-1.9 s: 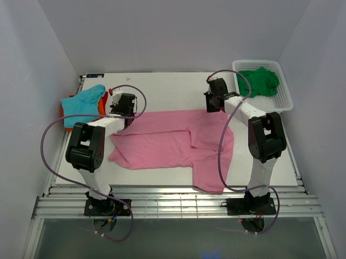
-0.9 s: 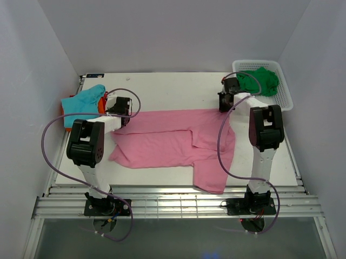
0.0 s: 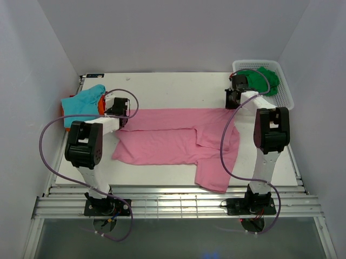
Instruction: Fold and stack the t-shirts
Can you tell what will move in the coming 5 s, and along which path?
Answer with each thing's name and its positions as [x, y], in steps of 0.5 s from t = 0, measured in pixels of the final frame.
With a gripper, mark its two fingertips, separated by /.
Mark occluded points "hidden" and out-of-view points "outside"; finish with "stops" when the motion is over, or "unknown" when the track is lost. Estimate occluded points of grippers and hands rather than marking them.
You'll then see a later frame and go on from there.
pink t-shirt: [182, 142] [182, 142] [182, 142] [182, 138] [178, 130] [175, 127] stops
robot's left gripper: [115, 120]/[115, 120] [120, 114]/[120, 114] [125, 118]/[125, 118] [125, 116]/[125, 116] [123, 109]/[123, 109] [121, 106]/[121, 106] [121, 90]/[121, 90] [118, 100]/[124, 97] [116, 144]/[123, 141] [110, 146]/[116, 143] [105, 147]/[112, 143]
robot's right gripper: [229, 108]/[229, 108] [229, 110]/[229, 110] [229, 113]/[229, 113] [224, 108]/[224, 108] [218, 101]/[218, 101] [217, 99]/[217, 99] [221, 87]/[224, 88] [217, 91]/[224, 90] [215, 138]/[223, 137] [213, 160]/[220, 159] [214, 163]/[221, 161]

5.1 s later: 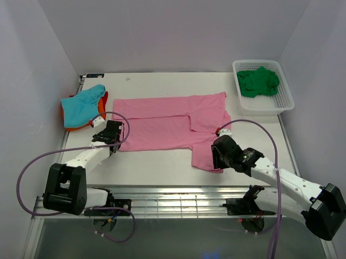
pink t-shirt: [175, 127] [175, 127] [175, 127] [175, 127] [175, 127] [175, 127] [175, 127] [175, 127] [175, 126] [174, 123] [172, 118]
robot's left gripper: [105, 147]/[111, 143] [108, 149]/[114, 146] [108, 149]/[113, 146] [108, 149]/[113, 146] [108, 149]/[113, 146] [108, 149]/[113, 146] [108, 149]/[112, 146] [109, 148]/[110, 148] [110, 147]/[110, 147] [110, 131]/[110, 131] [111, 129]/[111, 129]
robot's right gripper: [214, 163]/[222, 161] [216, 164]/[222, 163] [216, 165]/[223, 164] [216, 171]/[222, 170] [218, 172]/[224, 171] [220, 172]/[223, 171] [222, 171]/[222, 171] [222, 171]/[222, 171] [219, 160]/[219, 160] [219, 134]/[219, 134] [223, 114]/[223, 114]

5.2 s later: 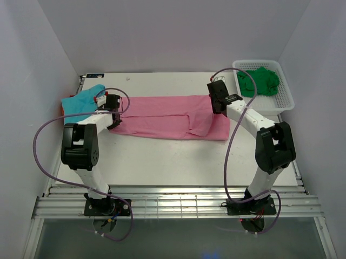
robot's left gripper: [111, 126]/[111, 126] [111, 116]/[111, 116] [112, 117]/[112, 117] [112, 116]/[112, 116] [111, 106]/[111, 106] [104, 107]/[115, 102] [113, 107]/[116, 106] [116, 115]/[119, 114] [117, 117]/[120, 115] stops
robot's right gripper: [222, 109]/[222, 109] [223, 99]/[223, 99] [222, 90]/[222, 90] [222, 92]/[222, 92] [221, 93]/[221, 93] [220, 94]/[220, 94] [220, 95]/[222, 94] [216, 90]/[222, 89] [205, 111]/[210, 109] [200, 117]/[206, 115] [202, 116]/[202, 116]

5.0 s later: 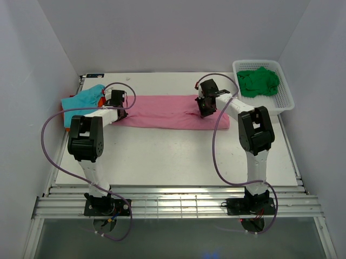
robot's left gripper: [117, 118]/[120, 116] [117, 118]/[120, 117] [117, 118]/[120, 117] [116, 118]/[119, 117] [115, 112]/[118, 111] [115, 111]/[118, 109] [114, 107]/[117, 106] [113, 103]/[115, 102] [111, 103]/[114, 101] [117, 111]/[120, 110] [118, 113]/[121, 112]
robot's right gripper: [202, 116]/[202, 116] [196, 97]/[199, 96] [196, 104]/[202, 102] [188, 116]/[191, 115] [192, 127]/[192, 127] [191, 127]/[191, 127] [191, 129]/[191, 129] [191, 130]/[191, 130] [191, 130]/[192, 130] [199, 122]/[200, 122] [209, 127]/[210, 127]

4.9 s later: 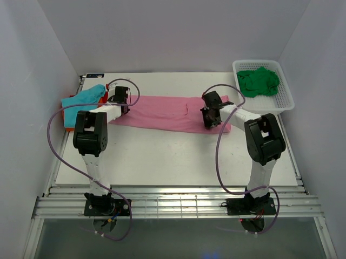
pink t-shirt: [171, 114] [172, 114] [172, 114] [173, 110] [173, 112] [177, 120] [180, 128] [181, 135] [181, 139] stops
robot's left gripper: [118, 113]/[121, 112] [118, 113]/[121, 112] [118, 113]/[121, 112] [119, 119]/[121, 118] [128, 131]/[130, 130] [140, 147]/[141, 147] [143, 166]/[144, 165] [151, 176]/[153, 176] [166, 177]/[168, 176] [185, 134]/[186, 134] [190, 103]/[190, 103]
robot's right gripper: [208, 128]/[208, 127] [222, 130]/[222, 130] [229, 130]/[229, 130] [225, 118]/[225, 118] [224, 109]/[225, 109] [227, 105]/[228, 105] [227, 103]/[228, 103] [226, 99]/[227, 99] [222, 92]/[224, 92] [228, 75]/[230, 75] [224, 104]/[224, 104]

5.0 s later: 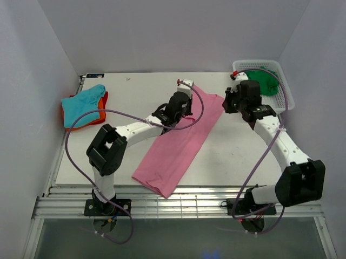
pink t-shirt: [180, 140] [180, 140] [179, 140] [175, 138] [168, 131] [163, 127] stops
robot's left gripper: [190, 103]/[190, 103] [196, 109]/[196, 109] [195, 109]/[195, 109] [183, 104]/[183, 104] [167, 96]/[167, 96] [158, 94]/[158, 94] [155, 89]/[162, 87] [146, 116]/[154, 114] [135, 144]/[144, 141] [131, 161]/[140, 157] [134, 165]/[143, 161]
robot's right gripper: [224, 104]/[224, 104] [223, 111]/[224, 111] [224, 116]/[225, 116] [223, 118]/[224, 118] [216, 123]/[217, 123] [205, 132]/[205, 132] [196, 145]/[198, 143] [188, 159]/[192, 157] [180, 164]/[184, 162] [179, 168]/[183, 166] [180, 171]/[185, 168]

